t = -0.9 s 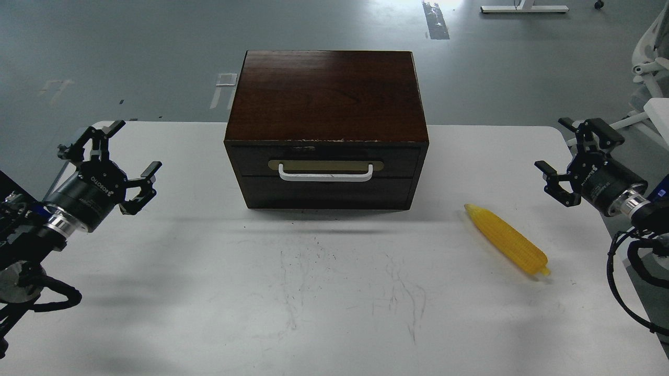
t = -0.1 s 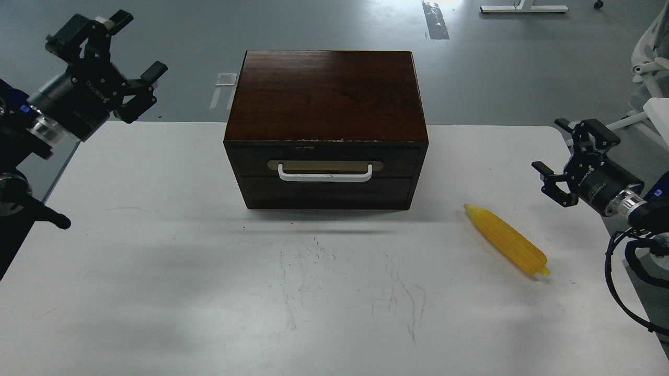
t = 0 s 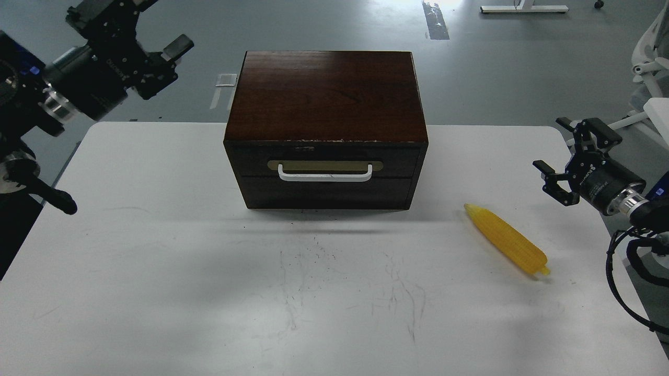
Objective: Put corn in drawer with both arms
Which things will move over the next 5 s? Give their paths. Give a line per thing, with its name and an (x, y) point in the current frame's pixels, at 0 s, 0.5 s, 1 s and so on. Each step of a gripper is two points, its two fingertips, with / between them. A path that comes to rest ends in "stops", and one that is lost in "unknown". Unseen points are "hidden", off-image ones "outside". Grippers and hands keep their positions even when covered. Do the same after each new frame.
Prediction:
dark wooden drawer with white handle: (325, 162) (325, 162) (325, 162) (325, 162) (325, 162) (326, 165) (325, 174) (325, 181) stops
robot's left gripper: outside/(191, 29) (375, 151)/(352, 125) (365, 224)/(353, 179) (356, 211)/(341, 168) (342, 212)/(327, 171) (339, 226)/(326, 185) (340, 243)/(330, 199) (327, 265)/(321, 217) (335, 257)/(330, 208) (373, 225)/(359, 179) (263, 22)/(280, 74)
robot's right gripper: (561, 121)/(538, 161) (573, 119)/(549, 159) (577, 119)/(553, 159) (577, 119)/(553, 159) (580, 117)/(556, 157) (581, 117)/(557, 157) (583, 118)/(558, 158) (586, 119)/(561, 159) (586, 120)/(561, 160) (592, 118)/(567, 158) (575, 125)/(559, 165)

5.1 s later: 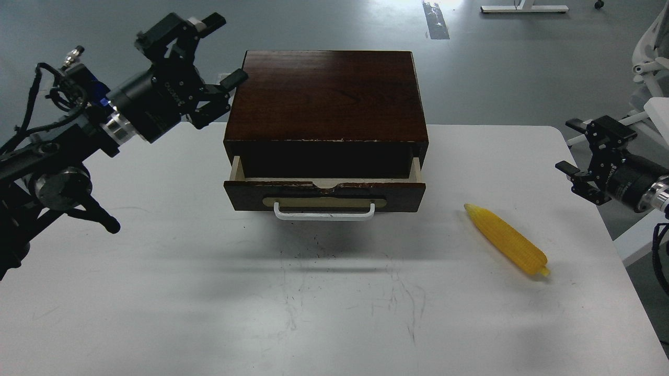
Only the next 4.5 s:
yellow corn cob: (508, 240) (508, 240) (508, 240) (510, 238) (500, 194) (436, 95) (338, 155) (332, 160) (340, 145) hidden
robot's left gripper: (203, 10)/(232, 62) (130, 47)/(169, 91) (135, 50)/(174, 94) (134, 50)/(173, 93) (133, 48)/(173, 92) (132, 46)/(172, 90) (128, 43)/(169, 87) (125, 41)/(166, 85) (125, 40)/(166, 84) (136, 44)/(177, 87)
robot's right gripper: (569, 121)/(559, 161) (508, 149)/(534, 159) (505, 238)/(536, 225) (510, 248)/(517, 246) (514, 206)/(514, 206) (433, 98)/(433, 98) (355, 166)/(356, 163) (351, 184)/(357, 148) (350, 158)/(362, 113) (409, 16)/(429, 48)

